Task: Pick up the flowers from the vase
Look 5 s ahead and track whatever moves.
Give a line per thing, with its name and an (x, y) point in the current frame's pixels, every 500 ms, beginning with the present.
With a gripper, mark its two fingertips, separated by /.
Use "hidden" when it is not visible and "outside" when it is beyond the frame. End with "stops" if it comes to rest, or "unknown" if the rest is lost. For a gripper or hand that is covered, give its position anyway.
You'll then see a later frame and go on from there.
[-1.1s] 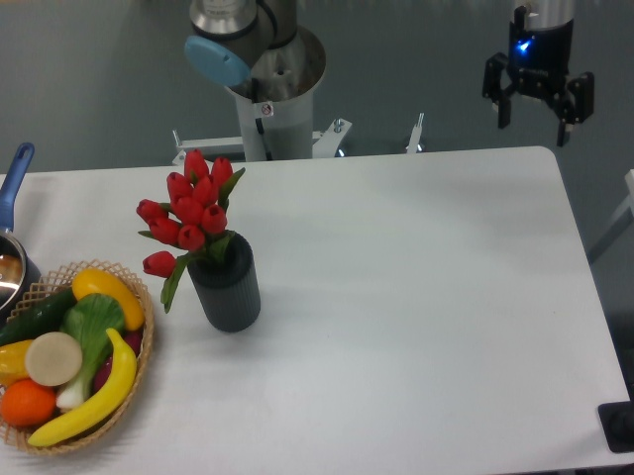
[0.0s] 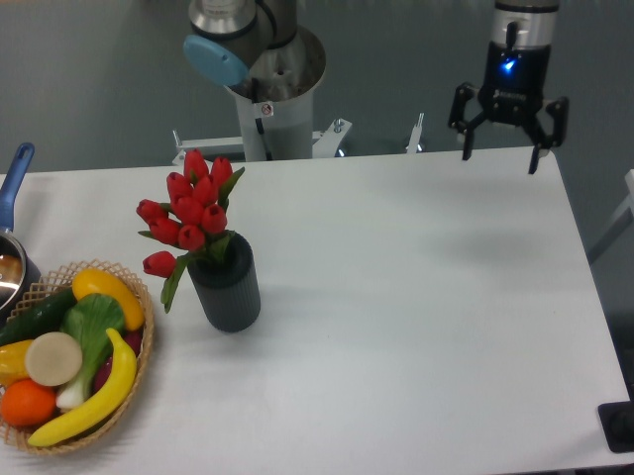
red tulip bouquet: (195, 224) (195, 224) (195, 224) (195, 224) (195, 224) (194, 224) (192, 225) (190, 229) (188, 235) (191, 232) (193, 209)
gripper: (524, 168)/(463, 157) (458, 210)/(400, 192) (375, 243)/(325, 216) (300, 252)/(258, 217) (256, 243)/(219, 206) (232, 243)/(198, 203) (224, 255)/(192, 213) (220, 268)/(190, 225) (204, 260)/(191, 240) (203, 255)/(195, 244) (207, 235)/(196, 224)

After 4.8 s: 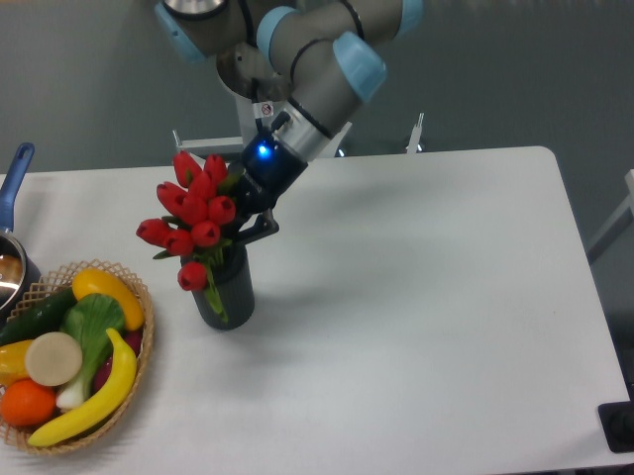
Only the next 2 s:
red tulip bouquet: (195, 225) (191, 190) (188, 153) (267, 133) (412, 130)
gripper: (206, 246)/(197, 235) (201, 220)/(189, 208) (190, 184)/(175, 173) (214, 154)/(197, 142) (400, 165)/(381, 158)

